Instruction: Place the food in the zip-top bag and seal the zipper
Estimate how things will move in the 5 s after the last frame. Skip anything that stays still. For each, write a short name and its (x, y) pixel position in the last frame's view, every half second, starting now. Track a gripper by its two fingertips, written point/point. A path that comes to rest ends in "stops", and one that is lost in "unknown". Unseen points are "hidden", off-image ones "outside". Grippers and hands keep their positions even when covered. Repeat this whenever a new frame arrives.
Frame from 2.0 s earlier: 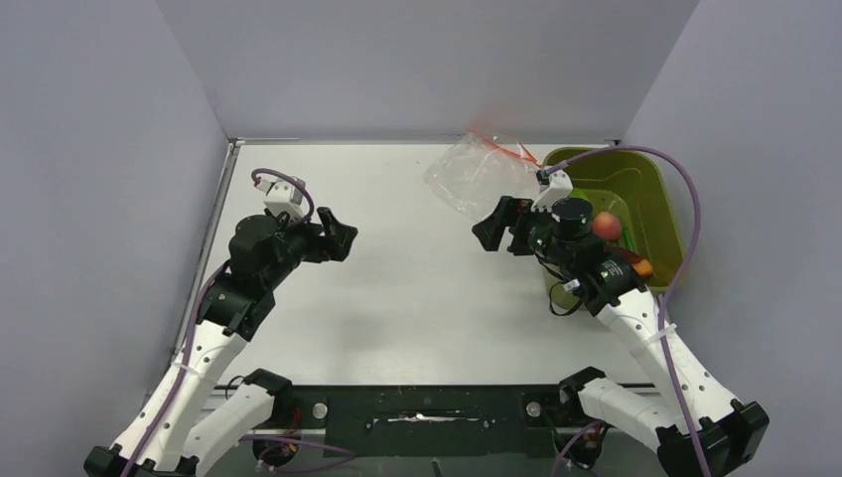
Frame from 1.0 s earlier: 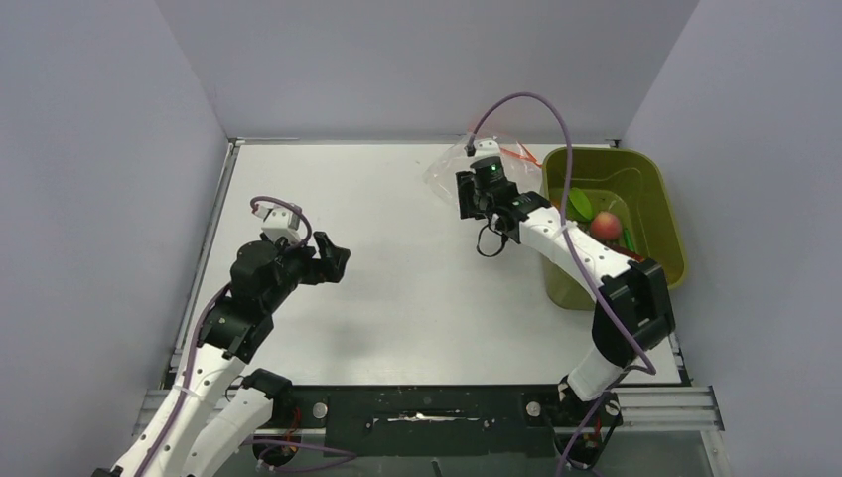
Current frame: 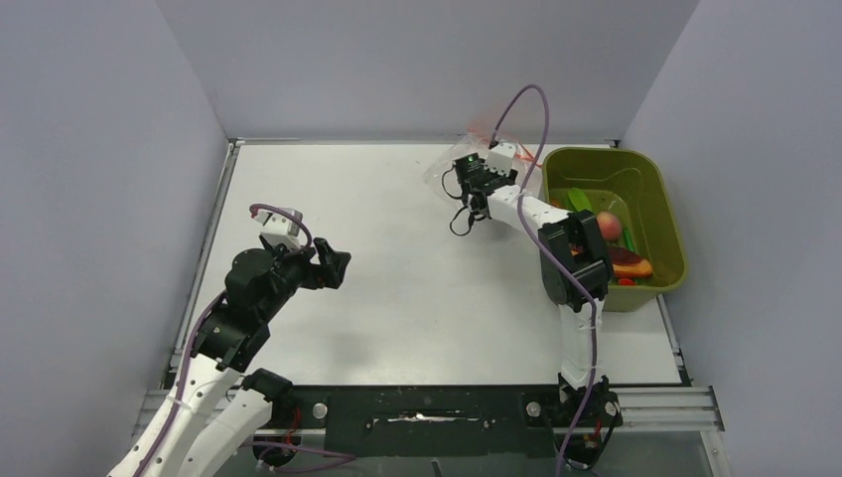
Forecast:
clear zip-top bag with orange zipper: (480, 174) (480, 174) (480, 174) (479, 175) (460, 187) (417, 233) (410, 262) (413, 262) (408, 264) (404, 267) (402, 269)
robot's left gripper: (317, 248)/(348, 253) (316, 249)/(347, 255) (316, 249)/(347, 255) (316, 249)/(346, 254) (317, 250)/(348, 255) (320, 255)/(348, 258) (332, 262)/(357, 261) (340, 244)/(359, 241) (351, 249)/(369, 244) (362, 234)/(371, 232) (361, 228)/(372, 225)
robot's right gripper: (492, 190)/(505, 195) (493, 199)/(507, 205) (495, 200)/(507, 207) (499, 209)/(500, 209) (482, 214)/(482, 214) (451, 244)/(453, 243) (461, 257)/(461, 257) (463, 245)/(463, 244) (457, 247)/(457, 246) (450, 248)/(449, 248) (448, 248)/(448, 247)

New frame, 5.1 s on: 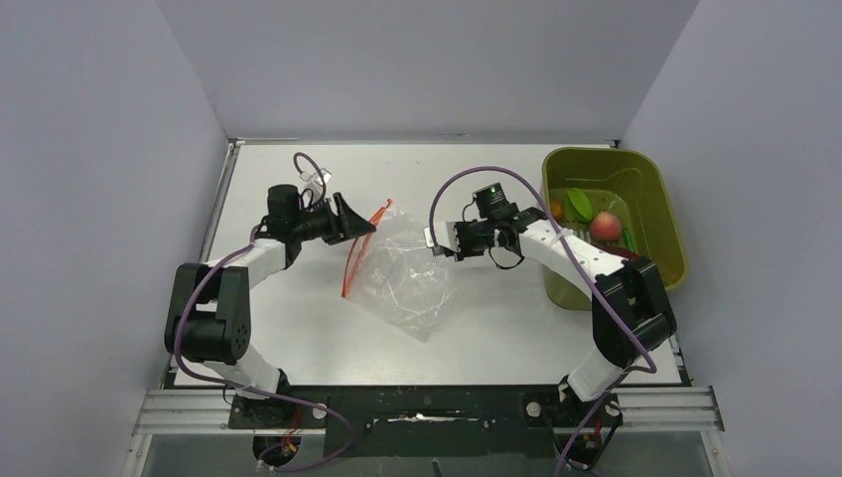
clear zip-top bag with orange zipper: (401, 270) (398, 270) (394, 260) (393, 254) (390, 255) (379, 253) (376, 255) (376, 257) (376, 259) (381, 265) (383, 268)
robot's left gripper: (365, 231)/(374, 227) (366, 231)/(366, 231) (358, 220)/(358, 220) (360, 227)/(360, 227) (358, 222)/(358, 222) (351, 217)/(351, 217) (351, 223)/(351, 223) (350, 226)/(350, 226) (344, 234)/(348, 228) (330, 233)/(346, 230) (340, 235)/(358, 238)
robot's right gripper: (448, 248)/(448, 247) (449, 247)/(451, 230) (453, 214)/(473, 204) (386, 245)/(413, 238) (354, 264)/(381, 252) (350, 261)/(375, 249) (355, 268)/(377, 254) (354, 266)/(364, 257) (361, 264)/(361, 264) (374, 259)/(374, 259) (373, 263)/(373, 263)

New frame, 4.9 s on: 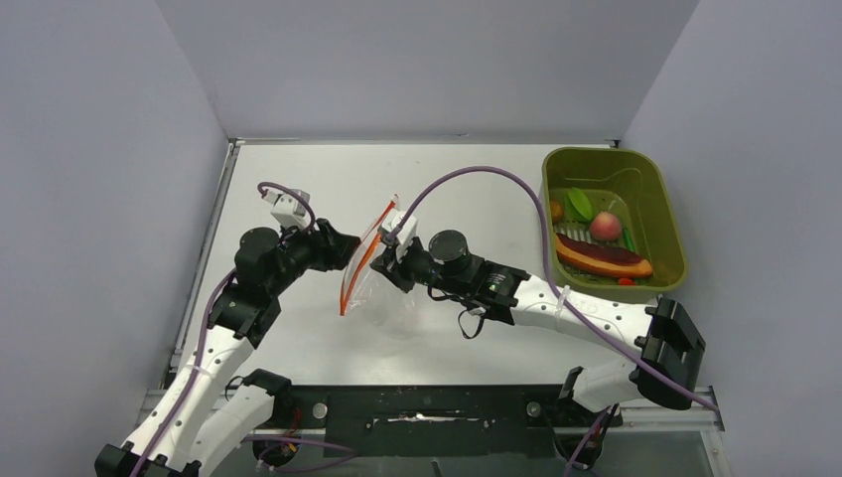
clear zip-top bag with orange zipper: (383, 268) (385, 268) (388, 271) (364, 248) (347, 229) (358, 234) (361, 229) (367, 241) (372, 249) (369, 253) (367, 257)
robot's left gripper: (339, 235)/(357, 238) (340, 229)/(358, 234) (346, 241)/(358, 244) (346, 236)/(346, 236) (340, 209)/(340, 209) (348, 215)/(348, 215) (334, 197)/(334, 197) (360, 237)/(360, 237) (373, 240)/(373, 240) (373, 244)/(373, 244) (370, 258)/(370, 258)
robot's right gripper: (373, 262)/(373, 262) (376, 267)/(376, 267) (379, 270)/(379, 270) (382, 265)/(390, 256) (373, 207)/(396, 206) (383, 228)/(395, 228) (401, 238)/(409, 238) (405, 243)/(419, 241) (420, 236)/(445, 229) (509, 204)/(531, 202) (583, 195)/(606, 197)

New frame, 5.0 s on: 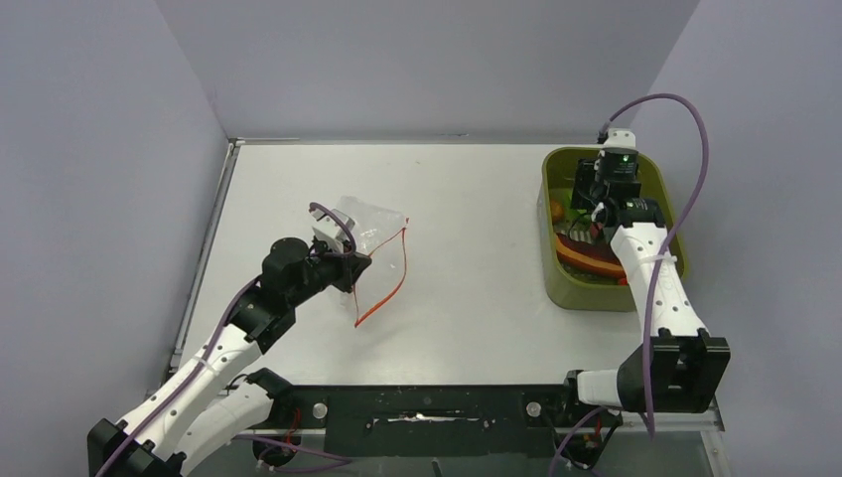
clear zip-top bag with orange zipper: (367, 257) (364, 256) (363, 256) (363, 256) (363, 256) (363, 256) (361, 255) (362, 251) (367, 243) (372, 239) (375, 238)
green starfruit: (579, 204) (579, 204) hidden hidden hidden hidden hidden hidden (580, 188) (526, 197) (451, 224)
robot's left gripper: (370, 258)/(370, 258) (368, 257)/(368, 257) (366, 257)/(366, 257) (366, 257)/(366, 257) (366, 257)/(366, 257) (365, 256)/(365, 256) (363, 257)/(363, 257) (362, 257)/(362, 257) (370, 235)/(370, 235) (381, 226)/(381, 226) (385, 223)/(385, 223)
robot's right gripper: (584, 196)/(606, 197) (576, 208)/(607, 204) (571, 205)/(601, 197) (572, 208)/(593, 202) (575, 203)/(594, 197) (576, 203)/(593, 198) (582, 202)/(595, 199) (584, 192)/(598, 192) (581, 186)/(598, 188) (527, 198)/(543, 197) (442, 232)/(454, 228)

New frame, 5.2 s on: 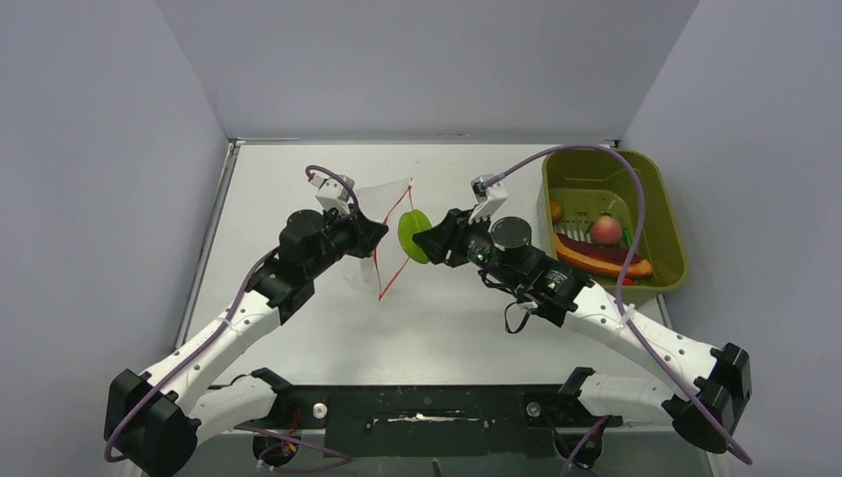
clear zip-top bag with orange zipper: (376, 238) (383, 244) (385, 246) (382, 248) (377, 253) (375, 260) (376, 268) stops
green starfruit: (416, 236) (408, 237) (408, 240) (376, 267) (353, 286) (351, 290) stops
robot's left gripper: (386, 226)/(386, 226) (386, 231)/(386, 231) (391, 235)/(391, 235) (392, 236)/(392, 236) (388, 236)/(388, 236) (379, 246)/(379, 246) (378, 257)/(378, 257) stops
robot's right gripper: (418, 236)/(429, 233) (410, 234)/(422, 234) (409, 238)/(421, 239) (405, 243)/(428, 244) (417, 244)/(437, 242) (484, 203)/(513, 202) (588, 192)/(620, 198) (599, 213)/(628, 219) (591, 221)/(622, 227) stops

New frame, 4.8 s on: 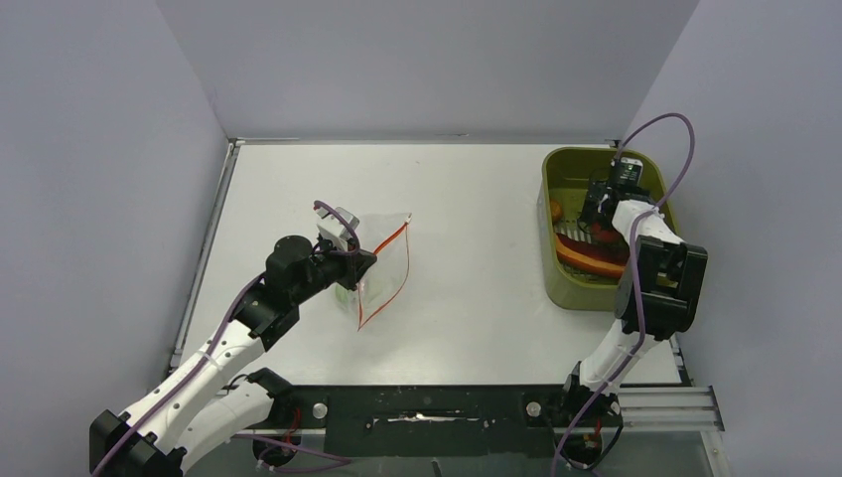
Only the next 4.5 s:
clear zip-top bag with orange zipper: (371, 268) (371, 267) (370, 266) (370, 266) (371, 263) (371, 254) (375, 245) (381, 244) (384, 247) (385, 249)
green starfruit: (349, 291) (348, 291) (348, 290) (347, 290) (348, 290) (351, 285) (357, 282) (364, 281) stops
red peach: (605, 231) (606, 227) (606, 217) (603, 208) hidden hidden (493, 211) (432, 222) (421, 232) (412, 239)
robot's left gripper: (376, 256)/(376, 256) (375, 256)/(375, 256) (374, 255)/(374, 255) (373, 254)/(373, 254) (376, 252)/(376, 252) (383, 237)/(383, 237) (387, 228)/(387, 228) stops
robot's right gripper: (595, 220)/(624, 226) (597, 220)/(621, 225) (602, 209)/(626, 215) (603, 195)/(629, 202) (592, 191)/(620, 198) (569, 192)/(597, 197) (488, 205)/(511, 205) (422, 214)/(441, 215) (402, 216)/(419, 220) (410, 229)/(427, 235)

